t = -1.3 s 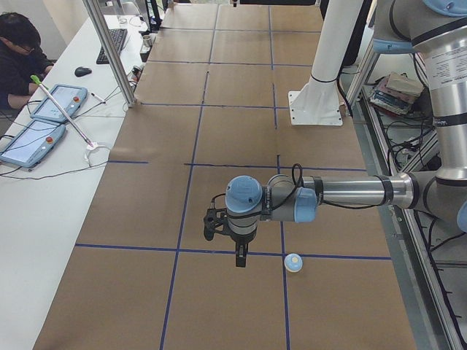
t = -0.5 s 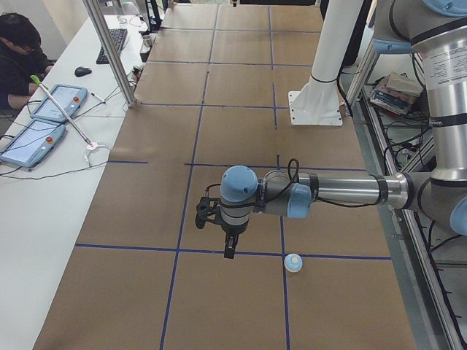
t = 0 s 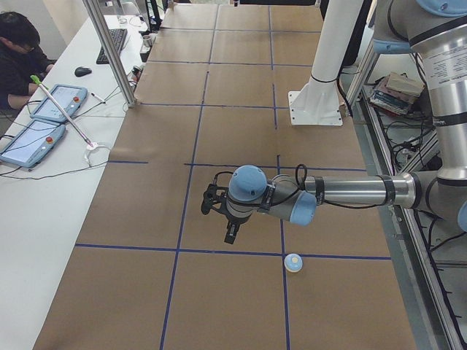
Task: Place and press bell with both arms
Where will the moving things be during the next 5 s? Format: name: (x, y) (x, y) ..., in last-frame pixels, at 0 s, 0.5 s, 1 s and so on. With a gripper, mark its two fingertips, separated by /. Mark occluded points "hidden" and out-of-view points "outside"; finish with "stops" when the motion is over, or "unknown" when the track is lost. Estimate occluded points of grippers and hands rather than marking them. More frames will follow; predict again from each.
small blue and white bell: (293, 262) (293, 262) (293, 262) (293, 262) (293, 262) (291, 259) (284, 247) (269, 229) (247, 209) (222, 176) (215, 149)
robot's left gripper: (229, 239)/(236, 214) (251, 243)/(253, 220) (277, 267)/(279, 244) (287, 272)/(290, 250) (290, 273)/(294, 251) (292, 273)/(295, 255) (287, 260)/(290, 245) (266, 237)/(270, 222) (246, 217)/(250, 203) (219, 184)/(223, 172) (211, 140)/(214, 130)

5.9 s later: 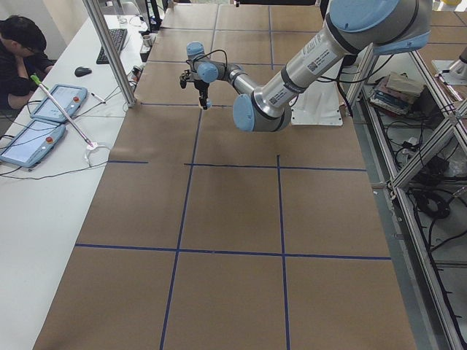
robot's left gripper: (206, 110)/(207, 102) (208, 107)/(209, 100) (208, 107)/(209, 100) (209, 107)/(210, 99) (204, 104)/(206, 93) (198, 125)/(202, 113) (197, 167)/(205, 151) (203, 220)/(211, 198) (219, 246)/(224, 221) (222, 248)/(226, 223) (223, 250)/(227, 224)
robot's right gripper: (237, 10)/(236, 4) (237, 10)/(236, 4) (237, 10)/(236, 4) (237, 10)/(236, 4) (237, 10)/(236, 4) (237, 10)/(236, 4) (237, 10)/(236, 4) (236, 9)/(235, 4) (226, 16)/(224, 11) (217, 41)/(215, 35) (214, 66)/(214, 59)

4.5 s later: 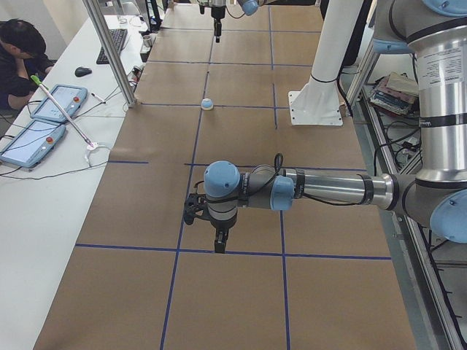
robot's right gripper: (216, 43)/(215, 37) (214, 67)/(214, 60) (209, 86)/(210, 80) (205, 92)/(205, 92) (202, 96)/(202, 96) (203, 99)/(203, 99) (205, 100)/(205, 100) (202, 98)/(202, 98) (193, 84)/(193, 84) (187, 59)/(187, 57) (195, 34)/(194, 30)

